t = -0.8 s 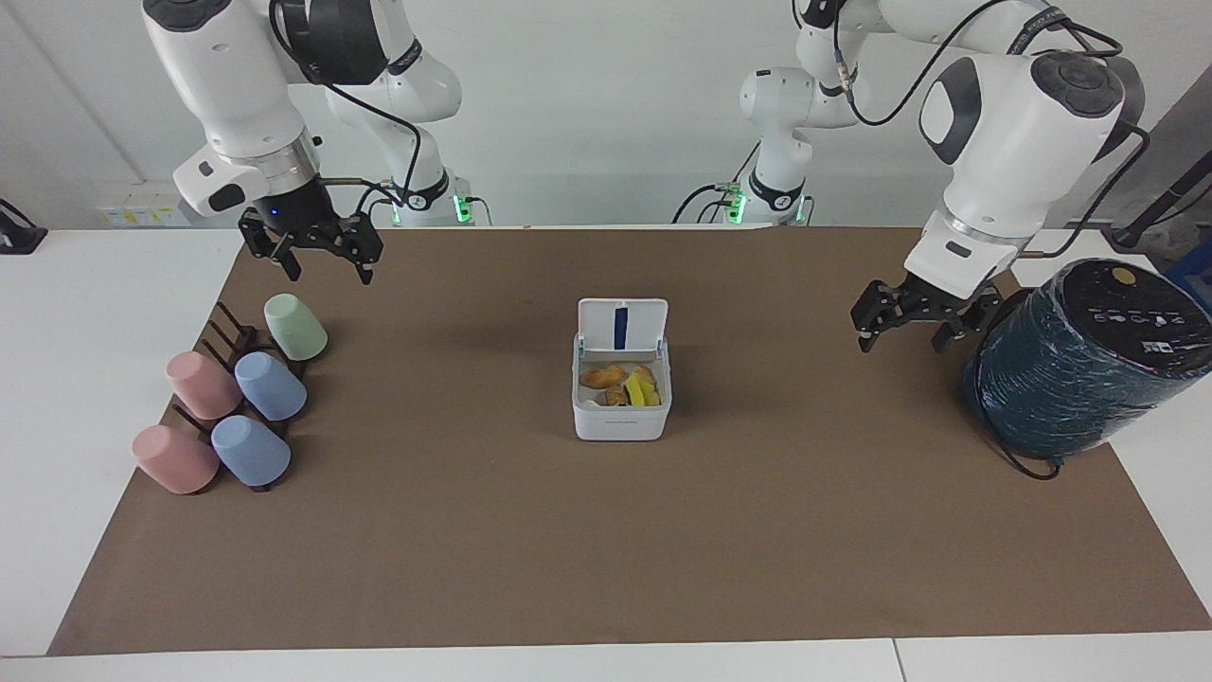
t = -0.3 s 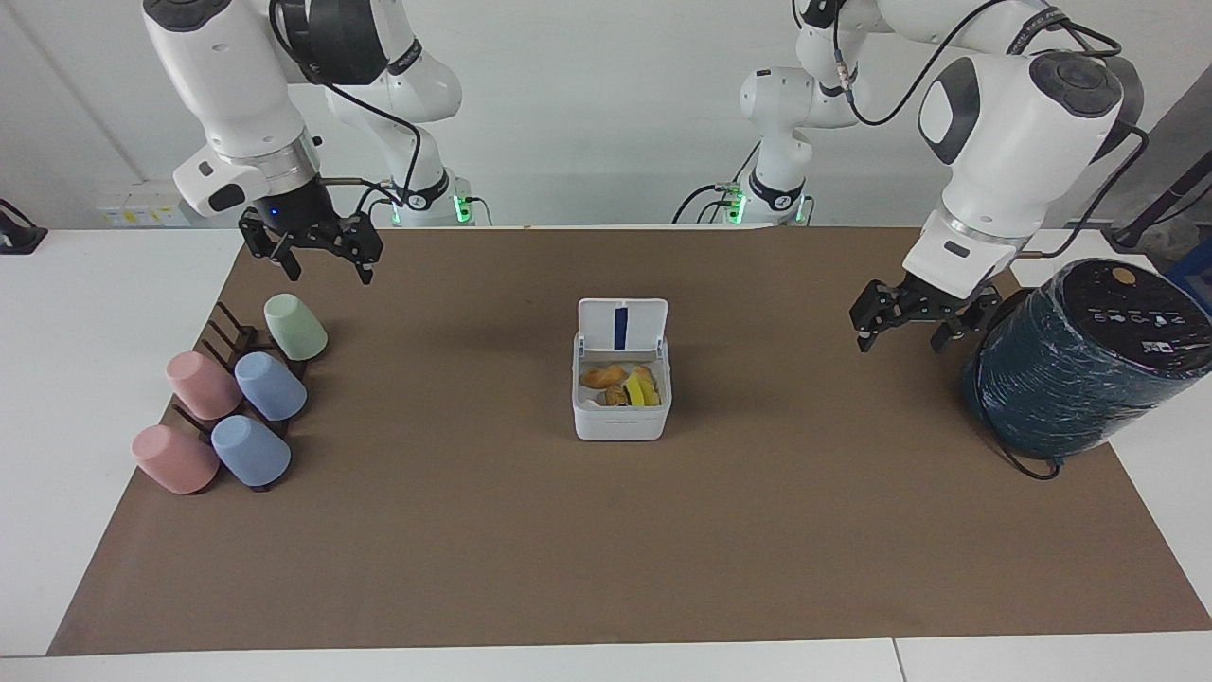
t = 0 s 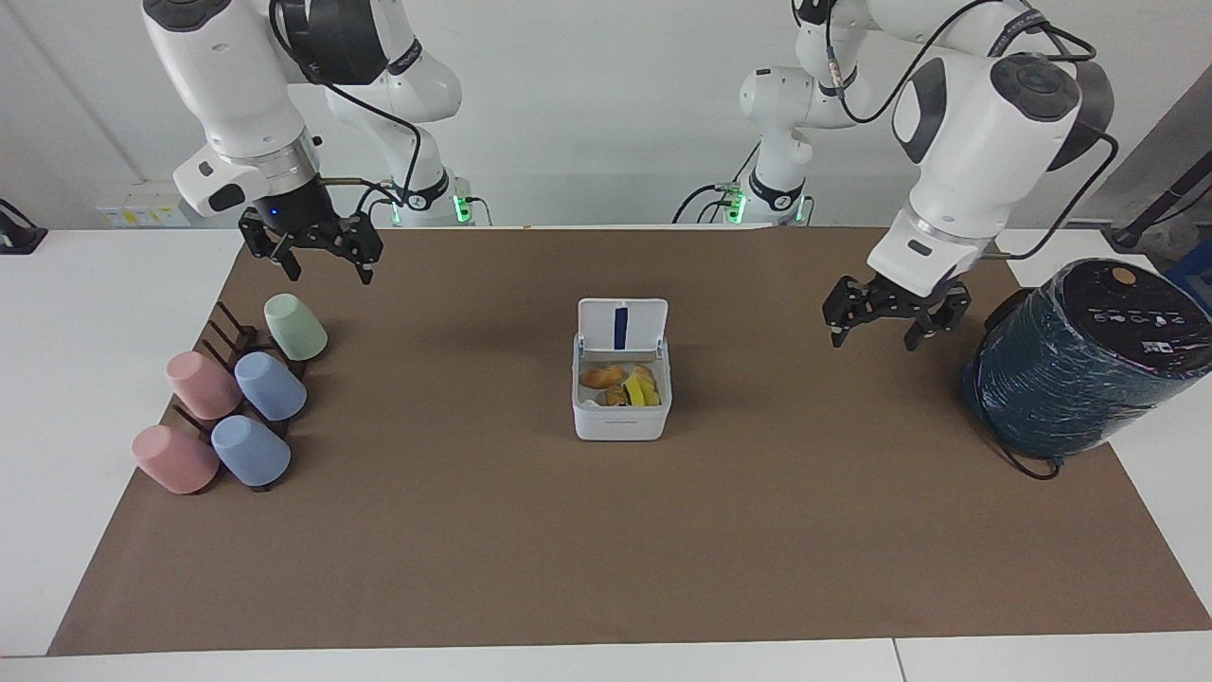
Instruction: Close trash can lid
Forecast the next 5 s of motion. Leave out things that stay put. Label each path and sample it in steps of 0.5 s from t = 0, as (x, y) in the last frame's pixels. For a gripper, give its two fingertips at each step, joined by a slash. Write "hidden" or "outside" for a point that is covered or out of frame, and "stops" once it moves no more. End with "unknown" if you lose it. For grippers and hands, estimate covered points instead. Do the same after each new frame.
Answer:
white trash can lid: (621, 326) (621, 326) (621, 326) (621, 326) (621, 327) (621, 336) (621, 352) (621, 363) stops
robot's left gripper: (837, 342)/(905, 344) (724, 311)/(782, 311) (668, 282)/(694, 282) (640, 277)/(653, 277) (627, 296)/(640, 296) (614, 330)/(624, 331) (615, 357)/(622, 357) (619, 389)/(626, 389) (619, 401)/(625, 401) (625, 399)/(631, 399) (712, 386)/(720, 386)

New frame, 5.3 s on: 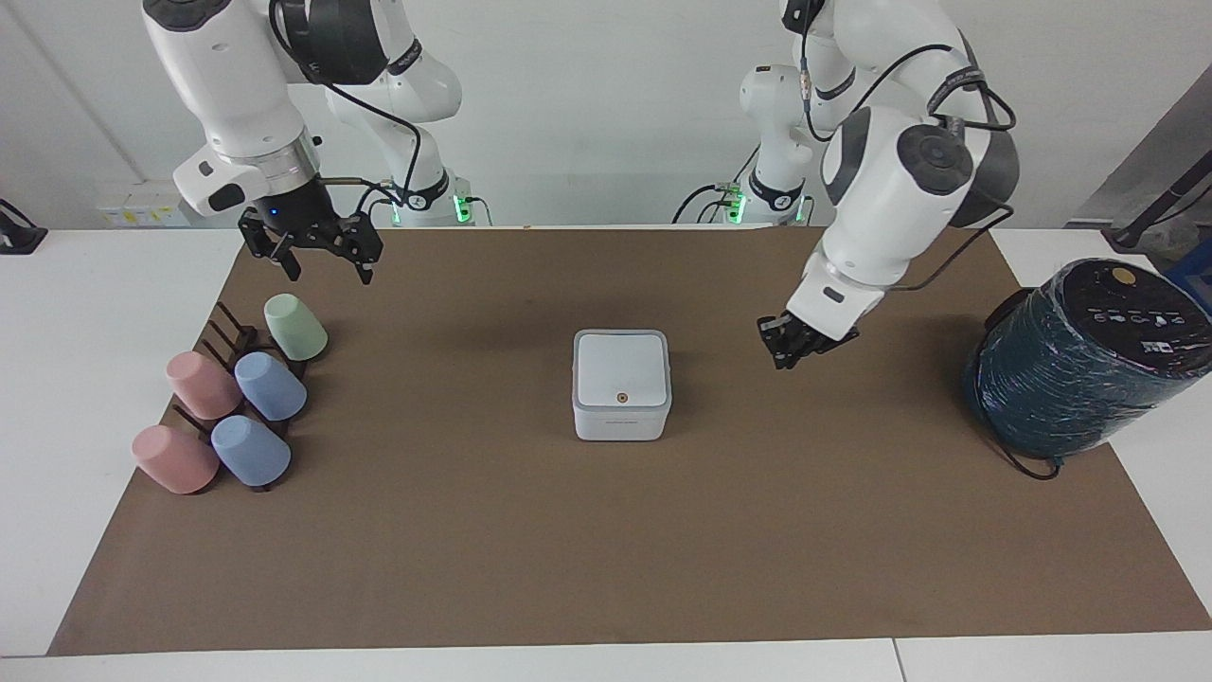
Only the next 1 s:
robot's left gripper: (778, 365)/(787, 364) (891, 321)/(903, 322) (885, 290)/(939, 292)

